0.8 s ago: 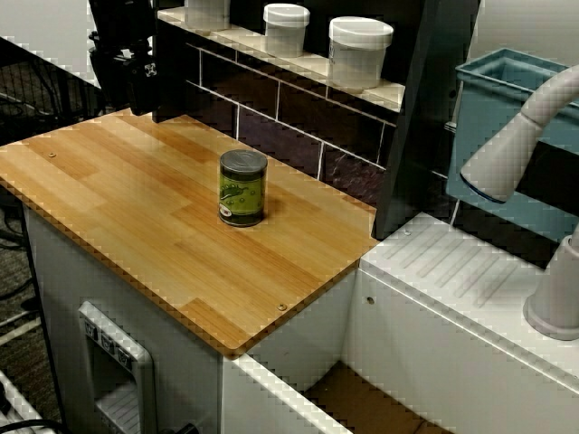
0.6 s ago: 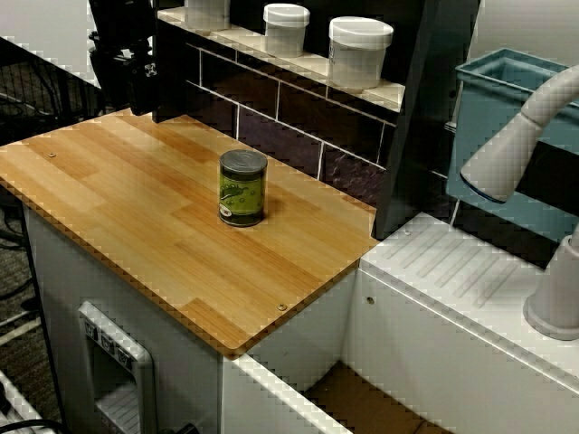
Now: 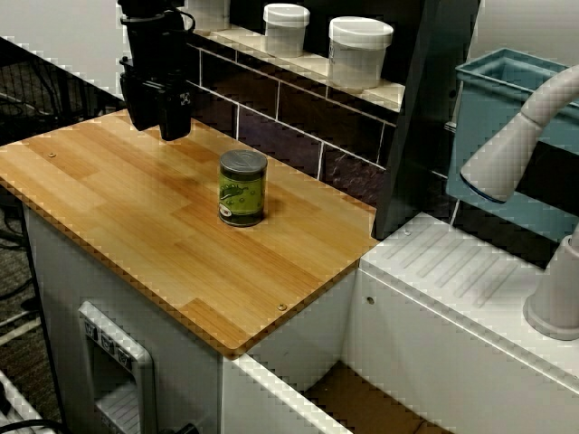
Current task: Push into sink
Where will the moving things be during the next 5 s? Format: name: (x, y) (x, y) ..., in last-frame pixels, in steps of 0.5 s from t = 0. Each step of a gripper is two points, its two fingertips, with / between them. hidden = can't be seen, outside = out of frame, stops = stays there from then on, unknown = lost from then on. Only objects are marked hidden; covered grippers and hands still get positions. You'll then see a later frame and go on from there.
green tin can: (242, 188) (246, 189) (261, 193) (276, 196) (303, 210) (318, 219) (322, 221) (322, 221) (322, 221) (364, 274) (466, 430)
black robot gripper: (145, 128)/(175, 138) (154, 138)/(185, 149) (182, 157)/(213, 168) (210, 177)/(241, 188) (234, 201)/(265, 210) (239, 205)/(270, 214) (225, 182)/(257, 189) (233, 163)/(266, 171) (269, 191)/(302, 203) (289, 232)/(321, 244) (319, 267)/(356, 286)

